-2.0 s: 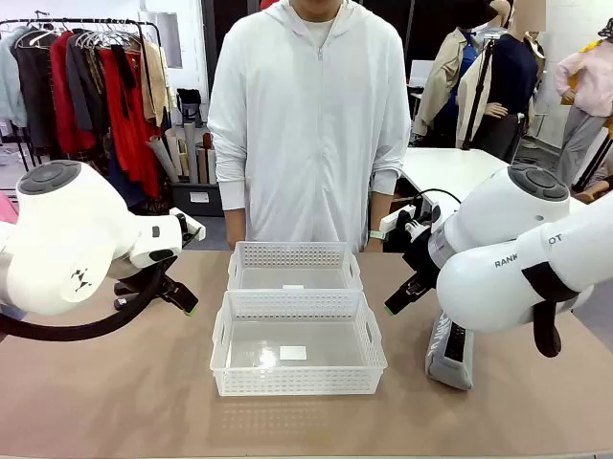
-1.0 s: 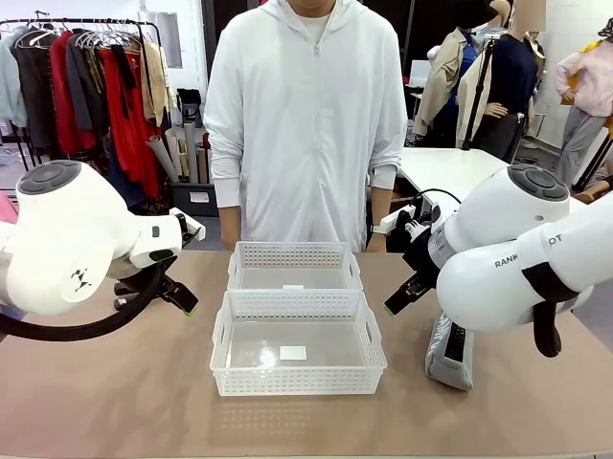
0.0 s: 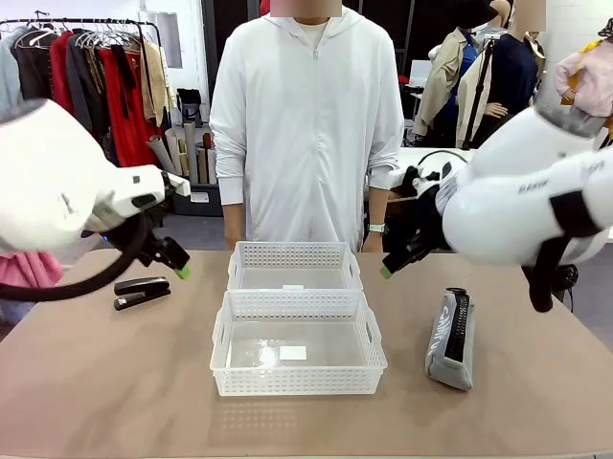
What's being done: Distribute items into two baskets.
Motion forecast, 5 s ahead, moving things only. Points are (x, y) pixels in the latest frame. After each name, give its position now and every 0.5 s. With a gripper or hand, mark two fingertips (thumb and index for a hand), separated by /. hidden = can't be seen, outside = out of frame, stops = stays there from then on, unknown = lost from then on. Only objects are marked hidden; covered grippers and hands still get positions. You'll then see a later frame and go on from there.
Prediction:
hand on the left: (241, 256)/(237, 269) (247, 253)/(243, 266) (251, 250)/(248, 263) (249, 250)/(245, 264) (244, 253)/(241, 266) (238, 255)/(234, 267) (234, 256)/(229, 269) (230, 257)/(226, 271) (230, 258)/(225, 272) (234, 258)/(230, 271) (238, 256)/(235, 269)
hand on the right: (364, 260)/(368, 273) (363, 257)/(367, 270) (362, 254)/(366, 268) (359, 254)/(364, 267) (366, 240)/(372, 254) (381, 228)/(397, 244) (394, 245)/(425, 262) (398, 252)/(438, 269) stops
robot's left gripper: (187, 274)/(154, 261) (142, 242)/(111, 236) (90, 200)/(59, 200) (47, 229)/(21, 229) (28, 219)/(6, 223) (34, 207)/(13, 213) stops
robot's right gripper: (416, 259)/(385, 274) (451, 232)/(422, 240) (521, 206)/(494, 205) (560, 218)/(540, 213) (584, 234)/(572, 230) (590, 232)/(579, 229) (586, 230)/(575, 227) (587, 231)/(576, 228) (585, 232)/(572, 229) (557, 247)/(528, 239) (540, 265)/(496, 246)

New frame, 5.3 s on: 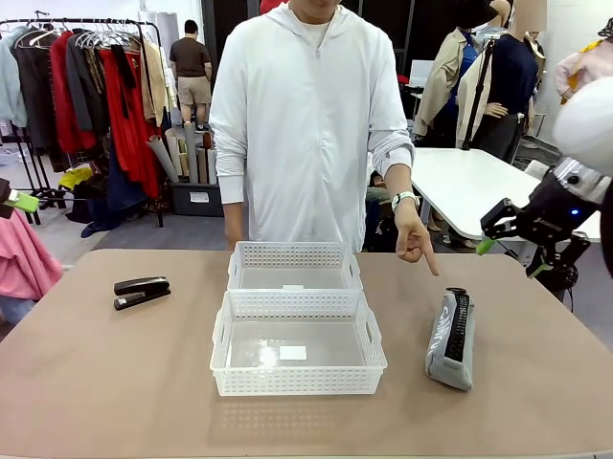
hand on the right: (400, 255)/(438, 275) (399, 255)/(436, 275) (398, 255)/(435, 274) (398, 254)/(434, 273) (395, 252)/(432, 272) (383, 253)/(412, 271) (369, 254)/(387, 270) (354, 256)/(361, 269) stops
robot's right gripper: (526, 276)/(481, 253) (515, 290)/(468, 269) (509, 301)/(462, 280) (502, 320)/(456, 299) (485, 332)/(441, 311) (478, 343)/(434, 322) (477, 343)/(434, 322) (477, 343)/(434, 323) (468, 346)/(443, 335) (460, 344)/(456, 342) (460, 343)/(457, 342)

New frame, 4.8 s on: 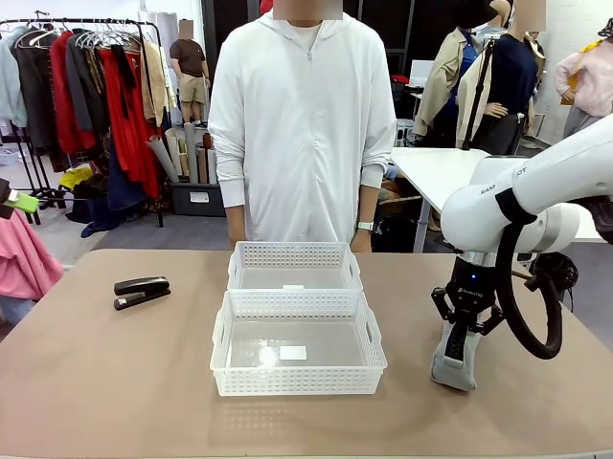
gray CAMPUS pencil case: (456, 344) (456, 344) (494, 333) (533, 287) (552, 262) (558, 257) stops
hand on the left: (245, 258)/(241, 271) (248, 258)/(244, 271) (249, 258)/(245, 271) (248, 257)/(244, 270) (244, 257)/(240, 270) (247, 254)/(242, 266) (274, 231)/(264, 243) (307, 201)/(290, 214) (309, 219)/(288, 238) (313, 221)/(294, 240) (312, 223)/(292, 242)
robot's right gripper: (460, 343)/(457, 342) (460, 343)/(457, 342) (487, 331)/(483, 330) (533, 288)/(530, 290) (557, 264)/(555, 266) stops

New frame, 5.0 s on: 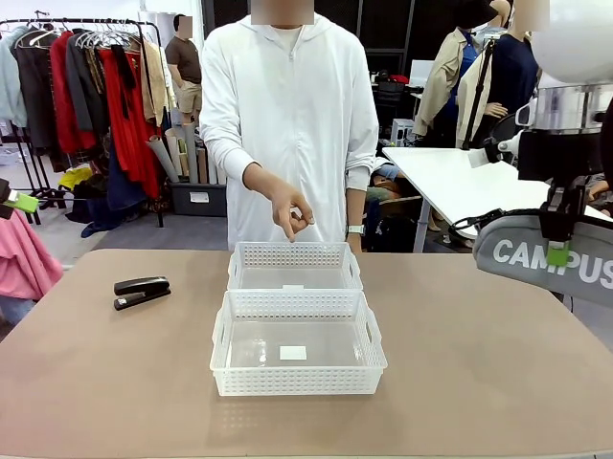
gray CAMPUS pencil case: (558, 257) (530, 245) (505, 242) (476, 243) (451, 241) (429, 237) (429, 237) (436, 238) (453, 242) (501, 258) (499, 256)
hand on the left: (312, 223)/(292, 242) (314, 225)/(294, 244) (314, 228)/(294, 248) (313, 230)/(293, 250) (314, 231)/(295, 251) (315, 232)/(297, 251) (308, 191)/(301, 199) (299, 140)/(306, 133) (292, 100)/(310, 81) (290, 103)/(310, 85) (298, 109)/(318, 98)
robot's right gripper: (559, 263)/(558, 265) (531, 251)/(529, 252) (508, 243)/(507, 245) (475, 245)/(474, 246) (450, 245)/(449, 246) (431, 241)/(430, 242) (406, 242)/(406, 243) (387, 248)/(386, 249) (462, 243)/(462, 244) (497, 263)/(497, 264) (495, 260)/(495, 262)

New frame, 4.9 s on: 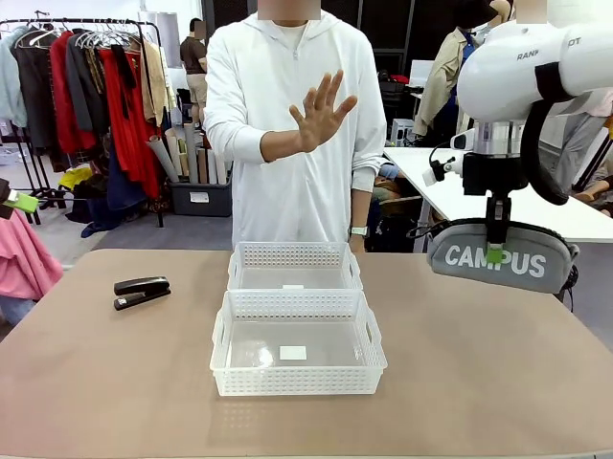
gray CAMPUS pencil case: (499, 256) (499, 256) (499, 256) (495, 263) (484, 279) (473, 295) (453, 296) (419, 298) (385, 301) (351, 304) (323, 307)
hand on the left: (291, 107)/(312, 88) (327, 117)/(341, 136) (307, 231)/(290, 261) (303, 249)/(282, 278) (304, 247)/(284, 276) (306, 246)/(286, 274) (306, 251)/(284, 280) (308, 251)/(287, 280) (311, 242)/(292, 269) (314, 233)/(296, 257) (292, 229)/(280, 249)
hand on the right: (348, 262)/(352, 274) (354, 264)/(359, 276) (351, 262)/(356, 275) (347, 260)/(352, 273) (347, 260)/(352, 273) (348, 260)/(352, 273) (358, 263)/(363, 275) stops
robot's right gripper: (495, 260)/(495, 262) (495, 261)/(495, 262) (495, 261)/(495, 262) (495, 261)/(495, 262) (489, 269)/(488, 270) (471, 299)/(471, 301) (450, 301)/(451, 303) (418, 305)/(418, 307) (384, 296)/(384, 298) (347, 305)/(347, 307) (322, 313)/(322, 315)

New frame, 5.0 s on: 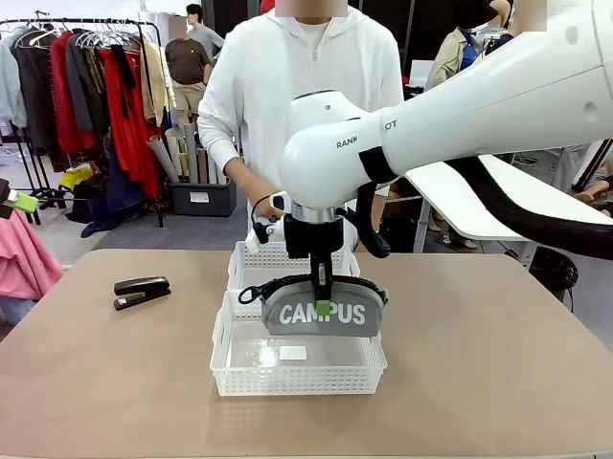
gray CAMPUS pencil case: (323, 307) (310, 307) (309, 313) (309, 322) (308, 333) stops
hand on the left: (292, 229)/(280, 249) (245, 256)/(240, 268) (257, 257)/(253, 269) (266, 256)/(261, 268) (272, 253)/(267, 266) (260, 253)/(255, 266) (255, 255)/(250, 268) stops
hand on the right: (359, 263)/(364, 275) (359, 264)/(364, 276) (365, 265)/(369, 277) (371, 268)/(376, 280) (374, 269)/(379, 281) (363, 264)/(368, 276) (357, 261)/(362, 273) stops
robot's right gripper: (322, 313)/(322, 315) (310, 311)/(309, 313) (309, 318)/(309, 320) (310, 327)/(310, 329) (310, 338)/(310, 340) (310, 337)/(310, 341) (303, 311)/(301, 329) (313, 287)/(310, 316) (311, 290)/(308, 319) (311, 289)/(308, 318) (313, 283)/(308, 311)

